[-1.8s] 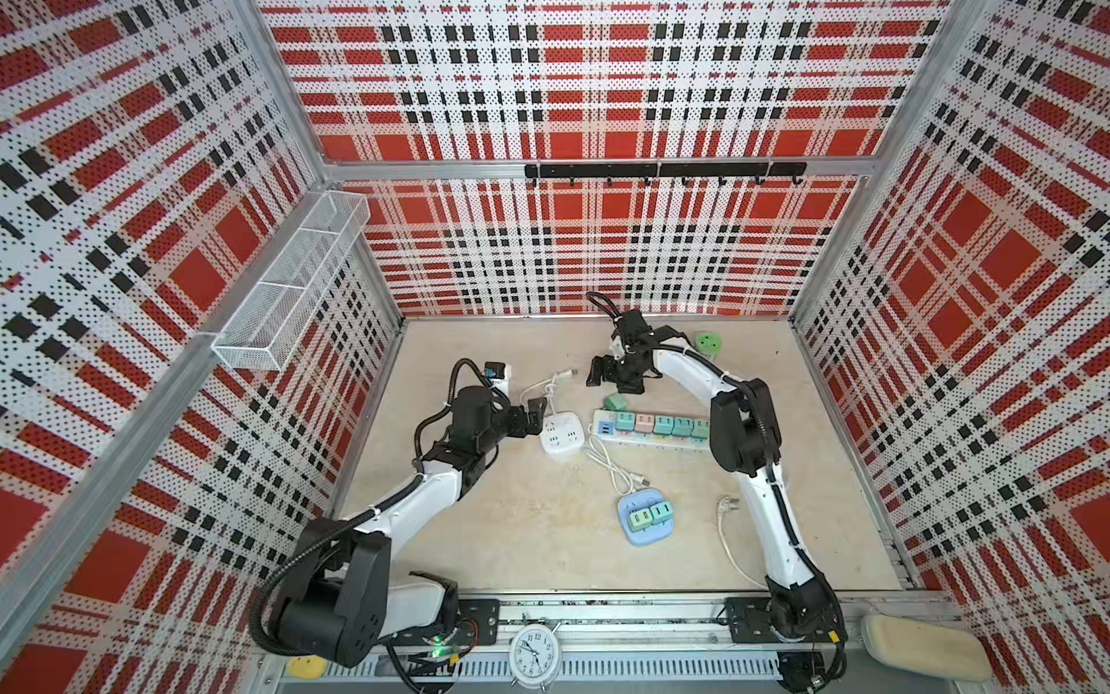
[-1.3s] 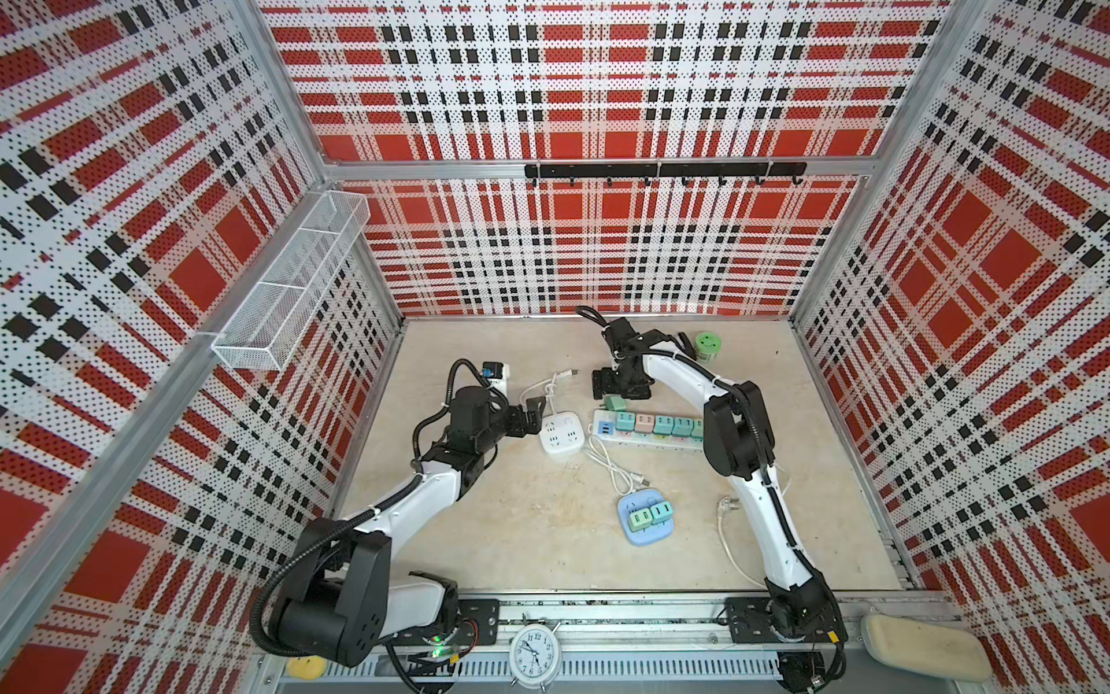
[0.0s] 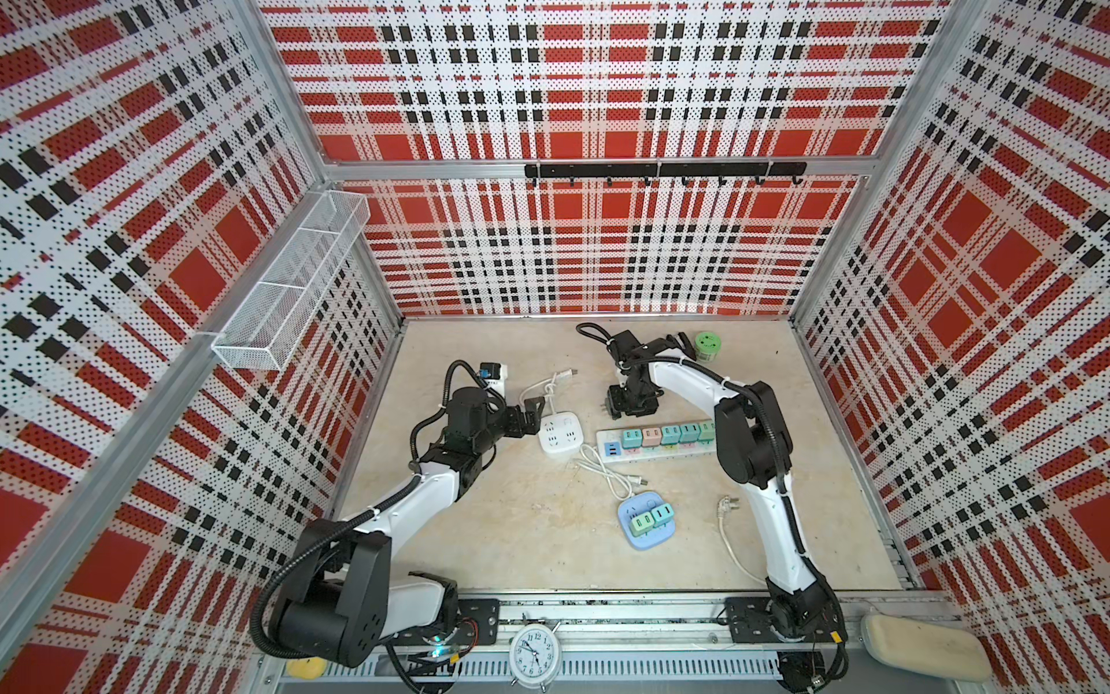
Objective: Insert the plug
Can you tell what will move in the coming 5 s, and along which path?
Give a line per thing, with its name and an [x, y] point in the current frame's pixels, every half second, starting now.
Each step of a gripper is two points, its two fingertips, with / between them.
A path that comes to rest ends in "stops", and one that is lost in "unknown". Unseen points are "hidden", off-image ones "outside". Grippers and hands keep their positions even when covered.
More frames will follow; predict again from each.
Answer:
green plug adapter: [610, 404] [607, 399] [602, 392] [602, 392] [602, 392] hidden hidden [630, 371] [641, 410] [642, 428] [634, 434]
robot's left gripper: [506, 398]/[543, 401] [507, 398]/[543, 401] [506, 398]/[543, 401] [508, 400]/[543, 406] [507, 400]/[543, 406] [504, 400]/[540, 406] [492, 402]/[525, 399] [523, 388]/[552, 393] [570, 405]/[601, 422] [604, 412]/[633, 430] [612, 416]/[637, 434]
robot's right gripper: [614, 417]/[635, 415] [621, 403]/[634, 402] [612, 383]/[631, 383] [589, 374]/[616, 374] [592, 391]/[614, 390] [594, 394]/[609, 393] [597, 394]/[612, 392] [616, 366]/[633, 361] [631, 420]/[647, 407] [628, 437]/[644, 421] [621, 442]/[636, 425]

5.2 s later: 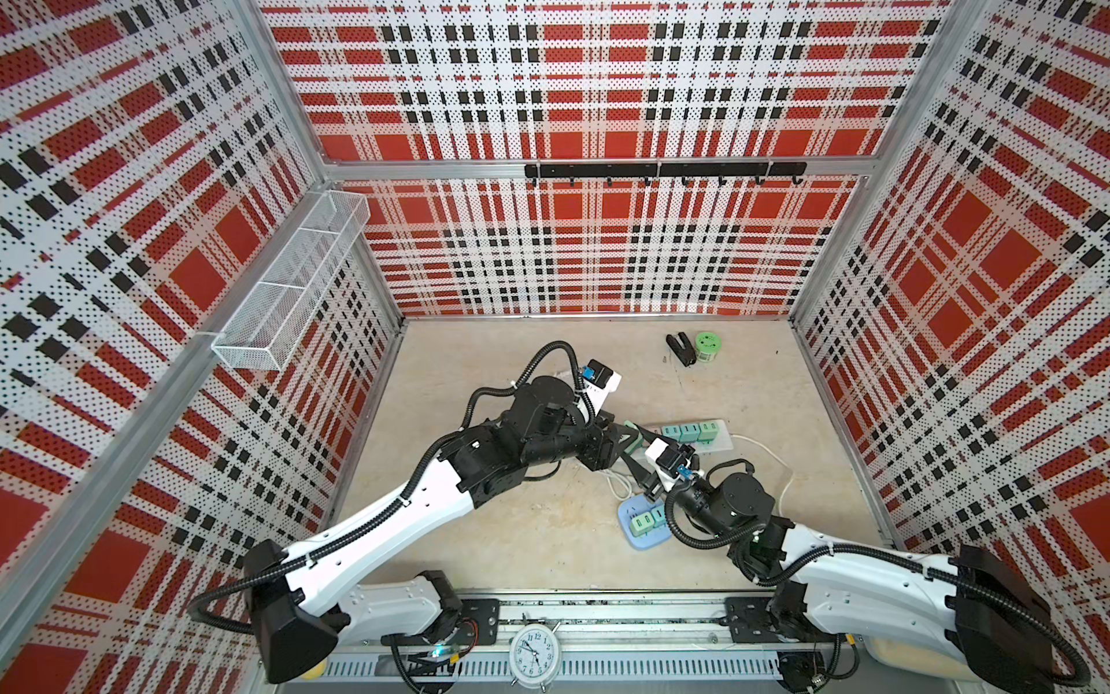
green plug adapter: [630, 435] [626, 432] [600, 411] hidden hidden [571, 434] stops
robot's left gripper: [616, 421]/[637, 436] [628, 433]/[635, 438] [582, 406]/[591, 412] [552, 416]/[559, 424] [563, 437]/[566, 446] [570, 433]/[573, 442] [575, 416]/[578, 425] stops
robot's right gripper: [616, 446]/[631, 429] [616, 447]/[633, 428] [641, 464]/[680, 430] [706, 427]/[753, 424] [721, 432]/[766, 438] stops

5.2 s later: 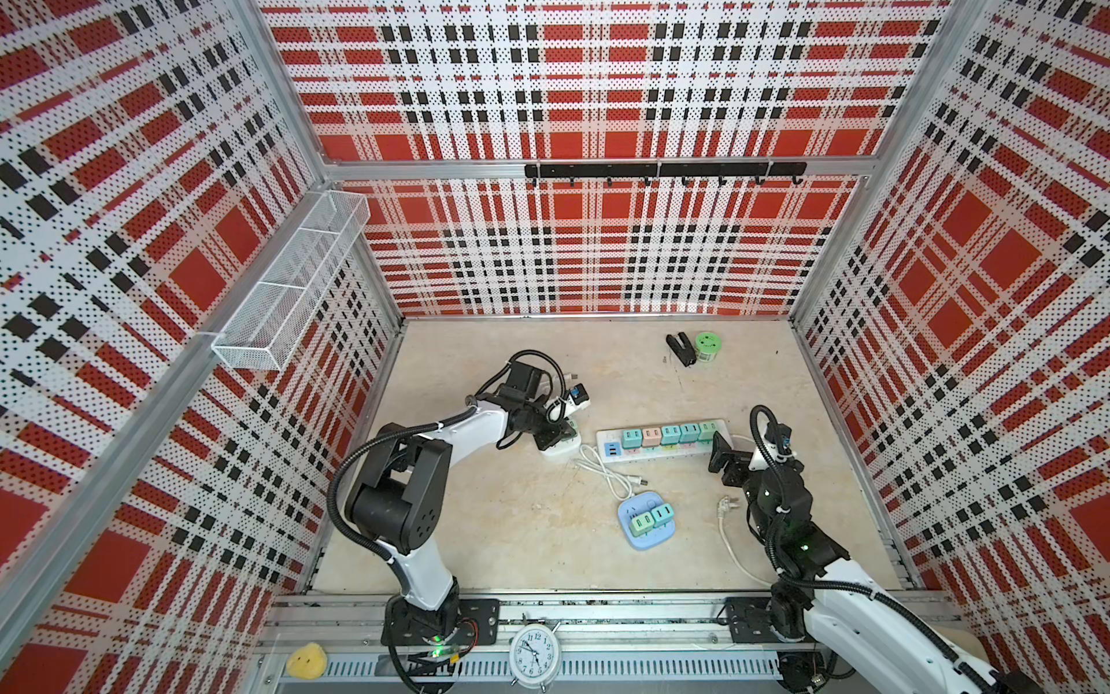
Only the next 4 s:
robot's left gripper: [570, 426]/[573, 435] [574, 425]/[578, 433] [570, 425]/[575, 433] [569, 424]/[573, 431] [552, 429]/[572, 460] [510, 387]/[547, 416] [454, 439]/[497, 447] [466, 405]/[506, 413] [459, 394]/[499, 398]
robot's right gripper: [719, 433]/[763, 440] [719, 433]/[763, 439] [719, 433]/[763, 439] [719, 433]/[763, 439] [721, 434]/[765, 441] [738, 408]/[784, 421] [751, 402]/[801, 411] [744, 425]/[788, 431] [729, 409]/[772, 413]

